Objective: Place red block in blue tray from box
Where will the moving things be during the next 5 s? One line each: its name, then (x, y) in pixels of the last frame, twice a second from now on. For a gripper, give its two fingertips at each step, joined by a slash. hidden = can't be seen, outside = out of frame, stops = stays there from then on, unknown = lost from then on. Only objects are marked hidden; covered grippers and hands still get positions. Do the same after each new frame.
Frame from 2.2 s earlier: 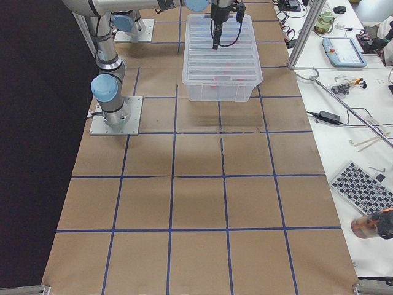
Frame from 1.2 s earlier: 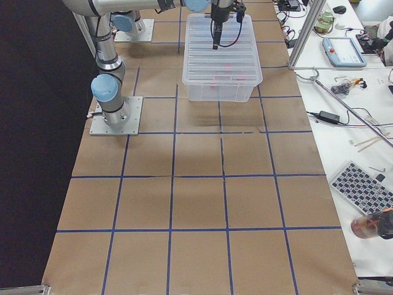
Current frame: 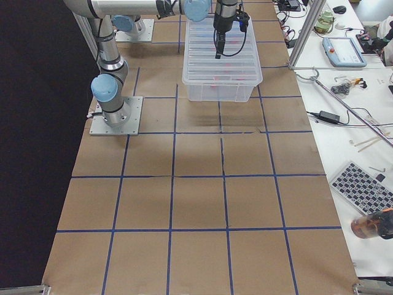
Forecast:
clear ribbed plastic lid: (222, 47) (222, 47) (222, 47) (222, 47) (222, 49) (222, 53) (222, 57) (222, 62) (222, 66) (222, 70) (222, 72)
robot's right gripper: (218, 46)/(217, 59) (219, 64)/(219, 77) (215, 76)/(215, 89) (214, 81)/(214, 93) (214, 84)/(214, 97) (214, 90)/(214, 103) (214, 93)/(215, 106) (214, 99)/(216, 113) (213, 106)/(215, 120) (213, 111)/(216, 126) (215, 110)/(218, 125)

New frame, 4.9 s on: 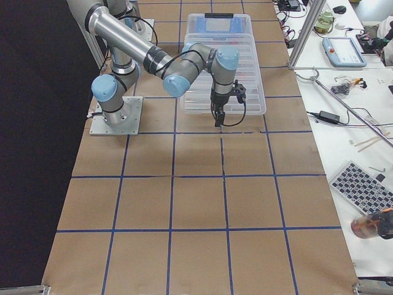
robot's left gripper: outside outside/(206, 0) (222, 7)/(207, 7) (223, 20)/(209, 19) (221, 30)/(208, 30) (220, 34)/(207, 35) (219, 41)/(206, 41) (218, 44)/(206, 45) (217, 46)/(208, 46) (216, 46)/(211, 46) (219, 37)/(214, 38)
robot's right gripper: (214, 111)/(217, 126) (223, 102)/(225, 117) (224, 72)/(225, 86) (220, 41)/(218, 54) (217, 35)/(215, 47) stops

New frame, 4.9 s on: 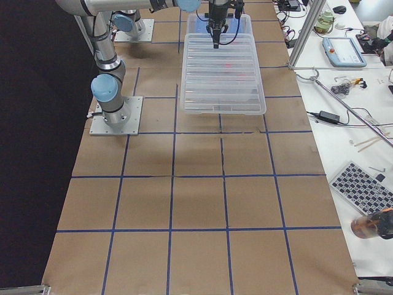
robot's left gripper: (219, 39)/(214, 40) (219, 21)/(214, 21) (221, 2)/(216, 3) outside (221, 15)/(216, 15) (218, 23)/(213, 23) (220, 23)/(211, 23) (222, 12)/(209, 12) outside outside outside
robot's right gripper: (217, 36)/(216, 48) (217, 36)/(216, 48) (217, 36)/(216, 49) (218, 40)/(218, 53) (221, 64)/(221, 79) (218, 99)/(219, 115) (213, 119)/(214, 135) (210, 120)/(210, 136) (210, 118)/(209, 134) (209, 115)/(207, 131) (210, 110)/(208, 126)

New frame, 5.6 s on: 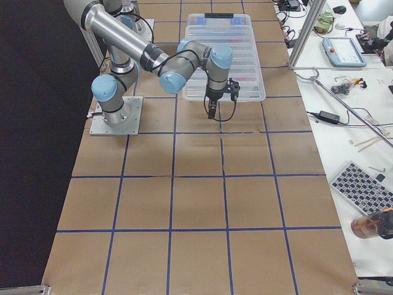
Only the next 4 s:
clear ribbed plastic lid: (222, 61) (222, 57) (222, 53) (222, 50) stops
robot's right gripper: (211, 103)/(210, 118) (212, 99)/(211, 114) (213, 92)/(212, 107) (214, 89)/(213, 103) (214, 85)/(214, 99) (219, 82)/(219, 96) (221, 66)/(221, 80) (218, 42)/(217, 55) (215, 35)/(214, 47)

